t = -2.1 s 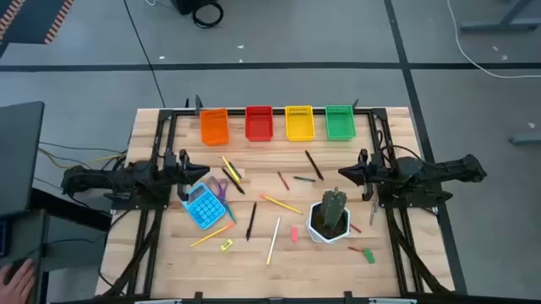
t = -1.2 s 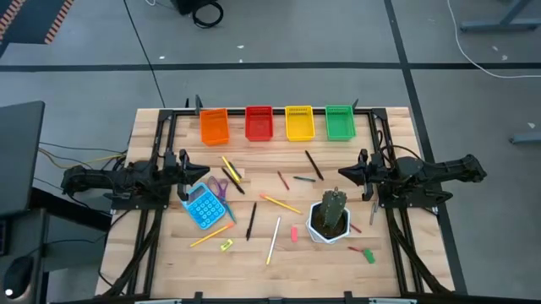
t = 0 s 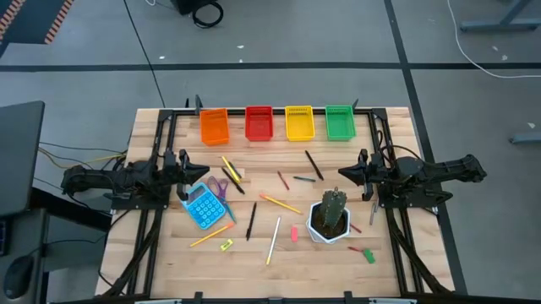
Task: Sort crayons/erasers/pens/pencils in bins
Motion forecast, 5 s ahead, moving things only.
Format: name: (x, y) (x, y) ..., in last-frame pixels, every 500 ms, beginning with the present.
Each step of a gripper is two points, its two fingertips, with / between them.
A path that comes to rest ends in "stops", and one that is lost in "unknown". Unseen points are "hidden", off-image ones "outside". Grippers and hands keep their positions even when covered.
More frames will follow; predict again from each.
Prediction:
robot's left gripper: (210, 168)/(210, 170) (212, 167)/(213, 169) (242, 171)/(243, 171) (267, 166)/(268, 166) (271, 155)/(272, 156) (253, 140)/(254, 142) (228, 135)/(229, 138) (228, 133)/(228, 136) (228, 126)/(229, 129) (228, 127)/(229, 130) (231, 129)/(232, 132)
robot's right gripper: (338, 170)/(338, 170) (338, 169)/(338, 169) (339, 162)/(339, 162) (342, 157)/(342, 157) (354, 143)/(353, 142) (311, 146)/(318, 142) (299, 145)/(308, 141) (310, 163)/(318, 157) (307, 162)/(315, 157) (311, 163)/(318, 158) (318, 175)/(326, 170)

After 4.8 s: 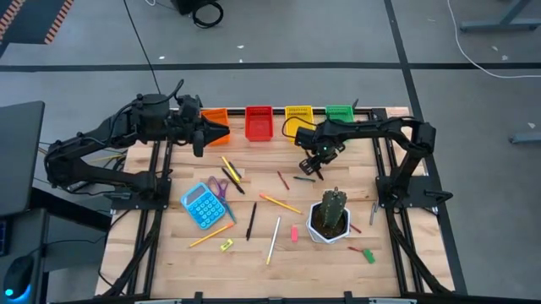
black pen: (314, 165) (314, 165) (314, 165) (314, 165) (314, 165) (311, 165) (310, 148) (336, 123) (345, 122) stops
robot's right gripper: (316, 170)/(324, 164) (318, 177)/(325, 172) (316, 175)/(320, 172) (317, 176)/(321, 174) (318, 175)/(320, 174) (314, 175)/(316, 174) (316, 156)/(318, 155) (339, 133)/(341, 132) (349, 134)/(351, 133) (346, 132)/(348, 131) (344, 132)/(346, 131)

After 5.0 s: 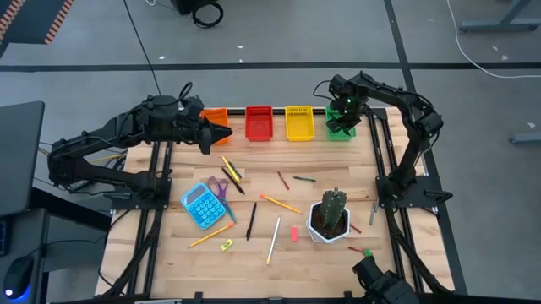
robot's right gripper: (344, 132)/(346, 131) (346, 132)/(347, 131) (344, 134)/(346, 133) (344, 135)/(348, 132) (334, 128)/(338, 125) (307, 162)/(310, 157) (302, 180)/(303, 175) (299, 180)/(299, 174) stops

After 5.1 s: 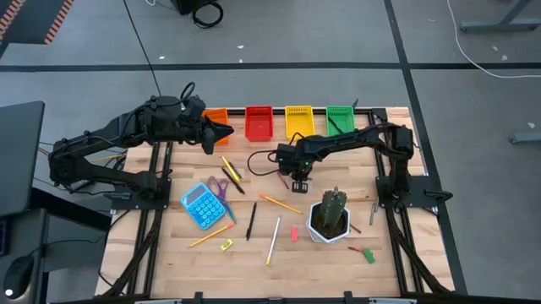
dark green crayon: (302, 177) (301, 161) hidden (297, 119) (298, 124) (298, 125) (299, 126) stops
robot's left gripper: (232, 128)/(234, 130) (232, 128)/(234, 130) (232, 128)/(234, 130) (235, 119)/(237, 120) (235, 118)/(237, 120) (235, 119)/(237, 121) (235, 120)/(237, 122) (235, 122)/(237, 123) (234, 124)/(236, 126) (211, 139)/(214, 140) (214, 150)/(218, 153)
robot's right gripper: (296, 178)/(297, 176) (296, 158)/(297, 156) (286, 125)/(287, 124) (294, 114)/(295, 113) (295, 122)/(296, 121) (296, 124)/(297, 123) (297, 124)/(298, 123) (298, 128)/(299, 127) (291, 125)/(295, 124) (287, 125)/(290, 122) (282, 144)/(285, 141)

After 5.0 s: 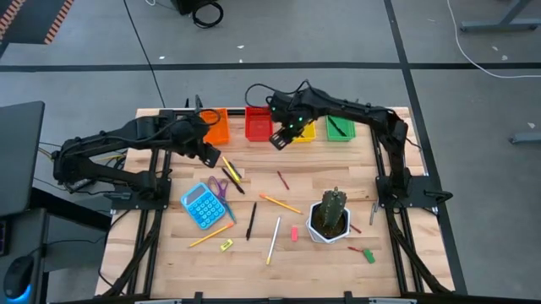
red crayon: (283, 181) (283, 181) (283, 181) (283, 181) (283, 181) (283, 177) (283, 169) (283, 157) (295, 129) (300, 124) (300, 125)
robot's left gripper: (214, 150)/(218, 153) (222, 149)/(225, 151) (225, 150)/(227, 153) (226, 151)/(227, 153) (226, 155)/(227, 158) (226, 156)/(227, 158) (227, 154)/(229, 156) stops
robot's right gripper: (282, 144)/(285, 141) (281, 173)/(285, 171) (280, 180)/(284, 178) (282, 182)/(286, 180) (284, 183)/(287, 181) (286, 181)/(288, 180) (285, 176)/(286, 175) (283, 159)/(284, 158) (296, 133)/(297, 131) (301, 127)/(303, 126) (300, 129)/(302, 128)

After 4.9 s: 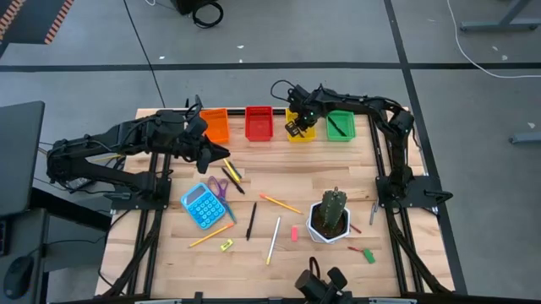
robot's left gripper: (229, 152)/(230, 155) (229, 152)/(230, 154) (229, 151)/(230, 154) (230, 148)/(232, 151) (232, 146)/(234, 149) (247, 154)/(248, 159) (260, 185)/(258, 190) (266, 192)/(263, 198) stops
robot's right gripper: (300, 128)/(302, 127) (299, 129)/(300, 128) (298, 127)/(300, 126) (298, 127)/(300, 126) (298, 130)/(302, 128) (304, 108)/(308, 107) (313, 124)/(317, 122) (327, 131)/(331, 128) (348, 127)/(352, 124) (349, 128)/(354, 126) (349, 131)/(353, 128)

